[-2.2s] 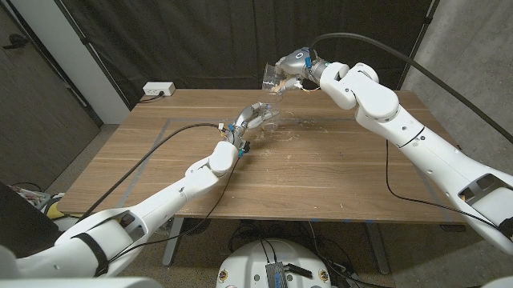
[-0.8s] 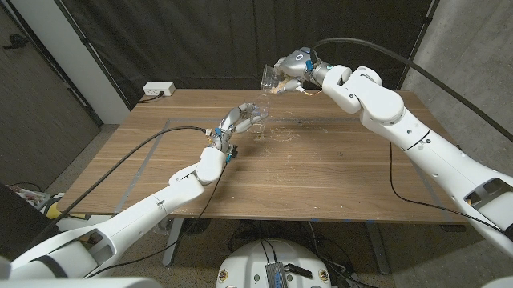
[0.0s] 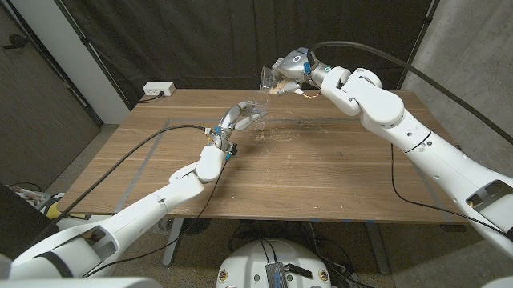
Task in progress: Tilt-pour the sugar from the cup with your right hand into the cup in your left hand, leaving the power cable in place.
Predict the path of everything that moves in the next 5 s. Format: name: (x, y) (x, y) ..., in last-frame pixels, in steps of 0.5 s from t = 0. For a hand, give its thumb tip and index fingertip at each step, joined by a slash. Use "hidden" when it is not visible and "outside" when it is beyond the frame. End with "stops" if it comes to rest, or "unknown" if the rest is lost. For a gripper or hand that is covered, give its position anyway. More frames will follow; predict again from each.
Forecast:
light brown sugar: (279, 87) (278, 88) (278, 89) (277, 89) (278, 88) (278, 88) (277, 89) (272, 93) (266, 105) (263, 111) (261, 114)

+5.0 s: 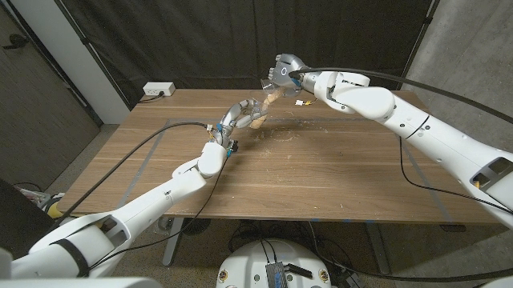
clear plastic cup: (275, 87) (276, 87) (275, 87) (274, 87) (273, 87) (272, 86) (272, 82) (272, 73) (275, 59) (289, 52) (305, 46)
clear plastic cup: (259, 110) (260, 109) (259, 109) (259, 109) (258, 108) (257, 108) (256, 108) (252, 106) (247, 102) (243, 98) (241, 94)
light brown sugar: (261, 114) (258, 119) (258, 119) (257, 118) (257, 116) (257, 116) (256, 114) (253, 112) (248, 109) (245, 105) (243, 102)
left robot hand: (266, 112)/(256, 102) (267, 112)/(257, 101) (266, 111)/(257, 101) (266, 111)/(256, 101) (265, 111)/(255, 101) (265, 112)/(254, 102) (263, 112)/(252, 102) (259, 110)/(249, 100) (253, 107)/(244, 98) (250, 100)/(239, 94) (248, 94)/(236, 90)
right robot hand: (284, 94)/(272, 82) (285, 94)/(273, 82) (283, 94)/(271, 83) (283, 94)/(270, 83) (283, 94)/(270, 83) (282, 93)/(269, 82) (281, 89)/(269, 78) (277, 82)/(269, 68) (276, 71)/(274, 54) (287, 61)/(288, 46) (302, 52)/(303, 40)

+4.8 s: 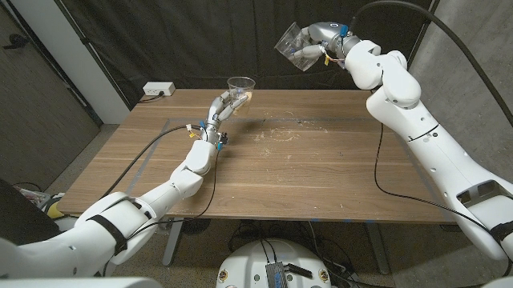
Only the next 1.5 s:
clear plastic cup: (297, 47) (316, 45) (333, 51) (342, 58)
right robot hand: (294, 54)/(296, 41) (314, 50)/(314, 40) (331, 54)/(331, 46) (341, 62)/(338, 54)

